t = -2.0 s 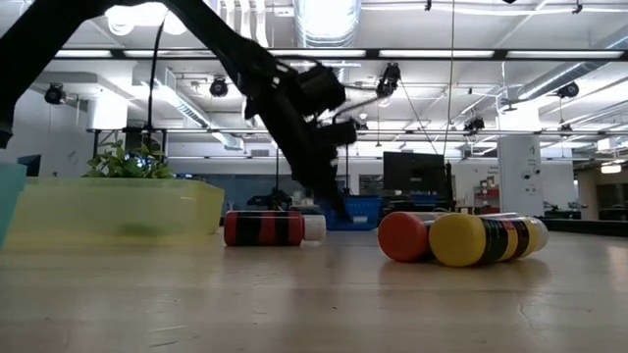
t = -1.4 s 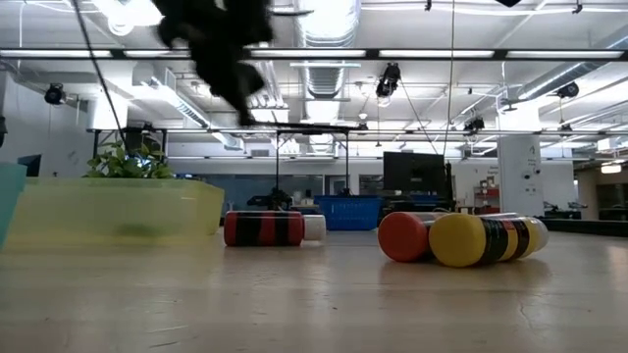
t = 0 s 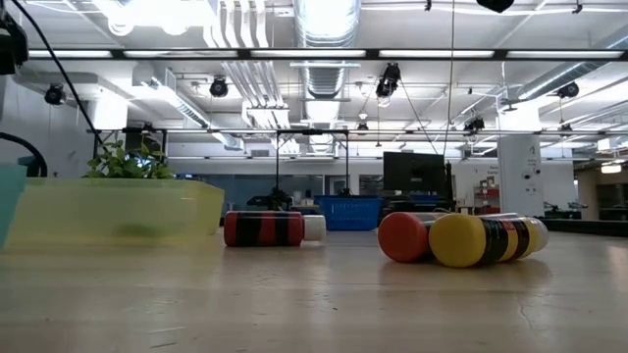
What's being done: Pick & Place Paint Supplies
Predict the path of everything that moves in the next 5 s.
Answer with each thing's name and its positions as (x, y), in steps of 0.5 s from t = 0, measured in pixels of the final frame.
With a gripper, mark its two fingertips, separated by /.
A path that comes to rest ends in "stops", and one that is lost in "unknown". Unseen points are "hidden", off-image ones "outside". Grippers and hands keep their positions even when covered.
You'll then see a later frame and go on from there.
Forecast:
red paint bottle with white cap: (274, 228) (274, 228) (274, 228) (274, 228) (274, 228) (273, 227) (296, 205) (419, 96) (401, 138) (408, 143) (364, 160)
robot's left gripper: outside (111, 24)/(91, 5) (298, 75)/(292, 67) (322, 183)/(312, 177) (324, 223)/(319, 220) (313, 237)/(312, 234) (335, 223)/(335, 219) (446, 69)/(449, 56) (418, 104)/(421, 94) (425, 108)/(433, 96) (371, 124)/(382, 114)

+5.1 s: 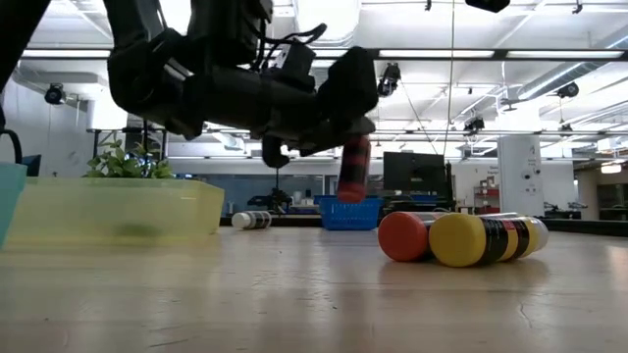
red paint bottle with white cap: (355, 163) (355, 187) (369, 194) (384, 200) (382, 209) (380, 218) (379, 226) (379, 226) (379, 226) (377, 226) (373, 225)
robot's left gripper: (361, 134)/(374, 126) (356, 158)/(371, 153) (384, 164)/(399, 161) (383, 169)/(397, 167) (385, 183)/(406, 180) (398, 156)/(421, 148) (335, 92)/(354, 91) (271, 54)/(286, 47) (271, 43)/(287, 30) (274, 40)/(290, 26) (274, 40)/(290, 26)
robot's right gripper: outside outside outside outside outside outside outside/(451, 24) (439, 128)/(423, 133) (414, 210)/(399, 209) (394, 224)/(378, 221) (402, 233)/(386, 232)

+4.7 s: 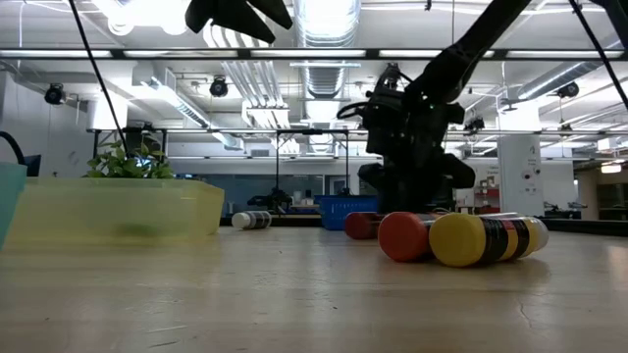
red paint bottle with white cap: (376, 226) (372, 225) (368, 126) (378, 48) (379, 20) (378, 15) (378, 14) (377, 11) (377, 7) hidden hidden
robot's left gripper: (274, 40)/(291, 26) (274, 40)/(290, 27) (276, 43)/(290, 30) (322, 8)/(328, 3) outside (360, 0)/outside outside (362, 3)/outside (362, 1)/outside outside outside
robot's right gripper: (393, 227)/(378, 225) (400, 232)/(390, 232) (393, 151)/(387, 156) (404, 51)/(398, 62) (404, 27)/(398, 41) (405, 21)/(398, 36) (405, 21)/(399, 36) (405, 19)/(399, 34) (405, 16)/(399, 31) outside/(382, 21) outside

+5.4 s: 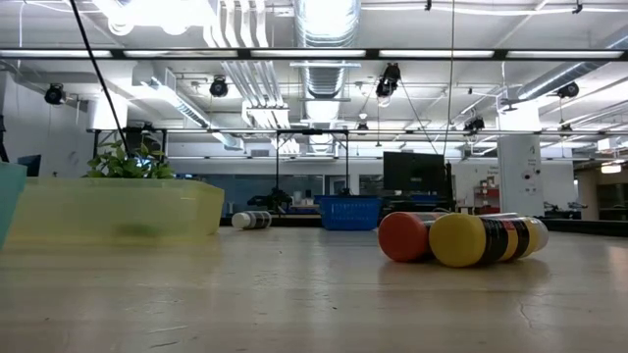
red paint bottle with white cap: hidden hidden hidden hidden hidden hidden (370, 30) (363, 86) (356, 142) (353, 185) (355, 198)
robot's left gripper: outside outside outside outside outside outside (262, 3)/outside (205, 18)/outside (190, 28)/(187, 2) (203, 41)/(206, 11) (211, 38)/(218, 6)
robot's right gripper: outside outside outside outside outside outside (374, 31)/(376, 38) (336, 110)/(342, 114) (341, 148)/(347, 151) (350, 168)/(356, 170) (352, 184)/(357, 185)

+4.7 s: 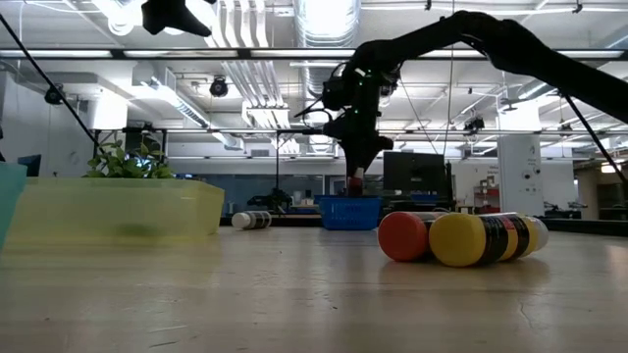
robot's left gripper: (210, 36)/(215, 4) (212, 39)/(219, 6) (212, 38)/(219, 5) (212, 38)/(219, 5) (212, 38)/(219, 5) (206, 47)/(215, 19) (226, 114)/(249, 104) (246, 173)/(269, 172) (245, 197)/(272, 197) (243, 222)/(269, 224) (249, 224)/(265, 225)
robot's right gripper: (351, 177)/(356, 178) (351, 184)/(356, 185) (351, 184)/(355, 185) (349, 184)/(355, 185) (346, 182)/(352, 183) (335, 162)/(341, 164) (325, 111)/(332, 116) (332, 67)/(337, 74) (328, 50)/(334, 59) (325, 44)/(330, 54) (326, 37)/(332, 47)

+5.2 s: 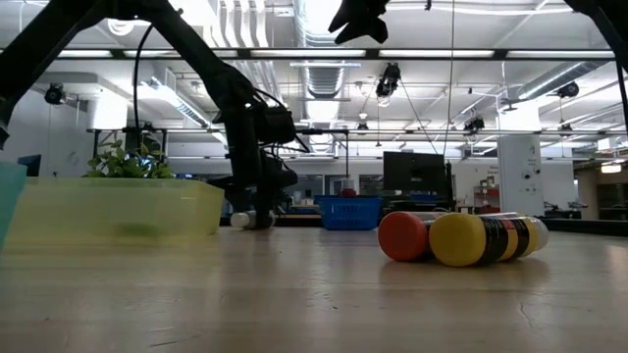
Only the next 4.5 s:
grey paint bottle with white cap: (252, 221) (269, 175) (294, 90) (313, 38) (325, 6) (326, 6) (328, 6) (329, 6) (334, 5) (341, 3)
robot's left gripper: (251, 225)/(264, 225) (267, 197)/(279, 193) (297, 99)/(305, 85) (320, 44)/(324, 27) (328, 8)/outside (330, 4)/outside (330, 2)/outside (331, 5)/outside (330, 12)/outside (297, 8)/outside
robot's right gripper: (328, 32)/(333, 43) (330, 12)/(334, 24) outside outside outside outside outside outside outside outside

